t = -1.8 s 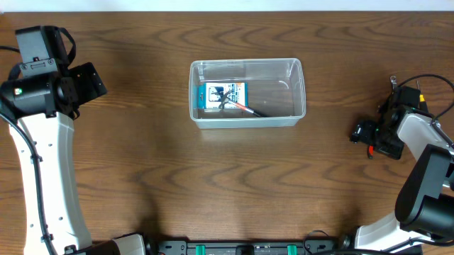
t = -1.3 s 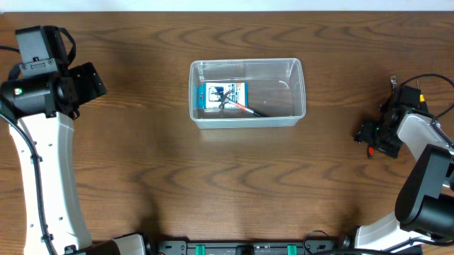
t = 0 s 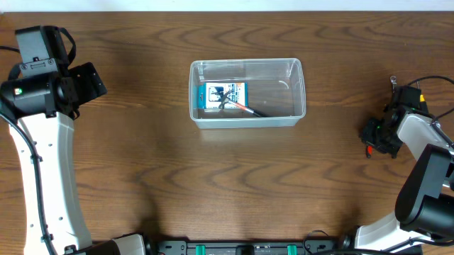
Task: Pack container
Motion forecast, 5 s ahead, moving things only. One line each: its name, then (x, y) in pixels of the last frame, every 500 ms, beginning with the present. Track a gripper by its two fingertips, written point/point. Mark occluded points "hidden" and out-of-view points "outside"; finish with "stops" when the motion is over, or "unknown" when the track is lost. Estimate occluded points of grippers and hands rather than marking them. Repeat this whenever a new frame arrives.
red-handled pliers: (380, 141) (379, 141) (367, 143) (355, 142) stops
robot's right gripper: (368, 141)/(373, 144) (368, 145)/(371, 146) (376, 124)/(381, 126) (354, 94)/(358, 94) (346, 108)/(380, 116) (348, 118)/(384, 131) (323, 124)/(352, 139) (337, 133)/(365, 153) (337, 135)/(364, 156) (334, 137)/(361, 157) (333, 127)/(360, 147)

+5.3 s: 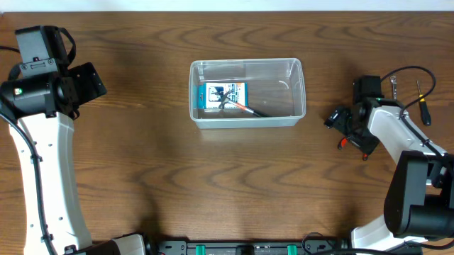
robot's right gripper: (334, 125)/(361, 145) (335, 122)/(361, 142) (333, 126)/(359, 146) (333, 124)/(359, 144) (333, 125)/(359, 145) (333, 127)/(359, 148) (333, 126)/(358, 147) (333, 125)/(358, 146) (333, 125)/(357, 145) (341, 129)/(353, 140) (343, 131)/(352, 140)

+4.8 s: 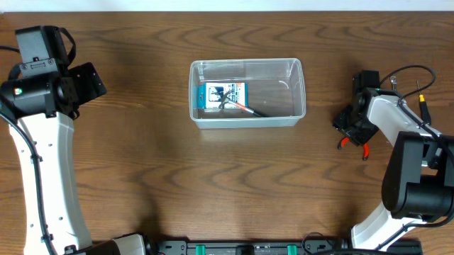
red-handled pliers: (355, 142) (355, 142) (355, 141) (357, 139) (357, 139) (352, 137) (345, 133) (339, 131) stops
robot's right gripper: (342, 130)/(352, 139) (344, 134)/(351, 140) (346, 136)/(349, 139) (345, 136)/(351, 141) (346, 137)/(349, 139) (355, 121)/(357, 122) (357, 87)/(361, 88) (332, 80)/(342, 81) (345, 97)/(371, 108) (348, 123)/(376, 136) (350, 115)/(387, 128)

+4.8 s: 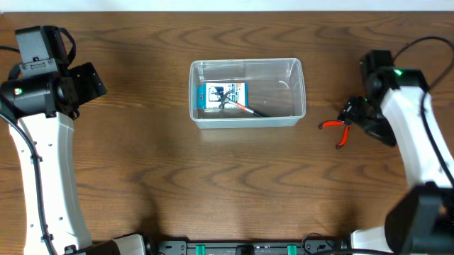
robot's right gripper: (351, 122)/(385, 140) (365, 104)/(403, 115) (396, 66)/(437, 70) (382, 79)/(418, 79) (379, 95)/(412, 97) (376, 93)/(408, 95) (378, 90)/(410, 93) (383, 91)/(415, 94) (383, 91)/(415, 94) (381, 91)/(413, 93) (376, 98)/(407, 101)

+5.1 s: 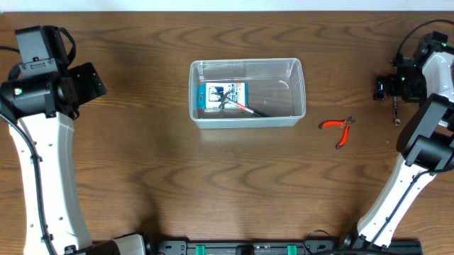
silver wrench: (395, 101) (395, 101) (395, 101) (395, 101) (396, 101) (398, 101) (386, 81) (364, 49) (292, 44) (269, 61) (261, 81)
robot's right gripper: (376, 98)/(407, 100) (377, 94)/(408, 97) (378, 94)/(407, 96) (387, 95)/(403, 97) (394, 96)/(401, 97) (398, 97)/(400, 97) (404, 87)/(405, 88) (370, 44)/(371, 44) (278, 50)/(279, 49) (251, 73)/(251, 72) (248, 87)/(249, 86)

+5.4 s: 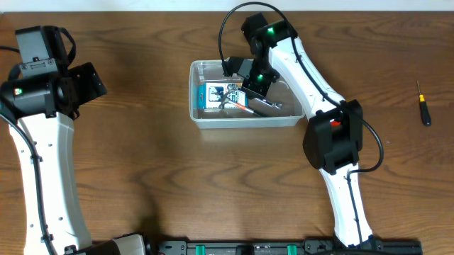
robot's right gripper: (249, 96)/(250, 95) (247, 98)/(250, 91) (239, 97)/(256, 75) (267, 65)/(295, 46) (322, 55)/(360, 46) (357, 103)/(394, 101) (388, 99)/(428, 96) (433, 94)/outside (434, 99)/outside (415, 112)/(449, 110) (410, 100)/(445, 99)

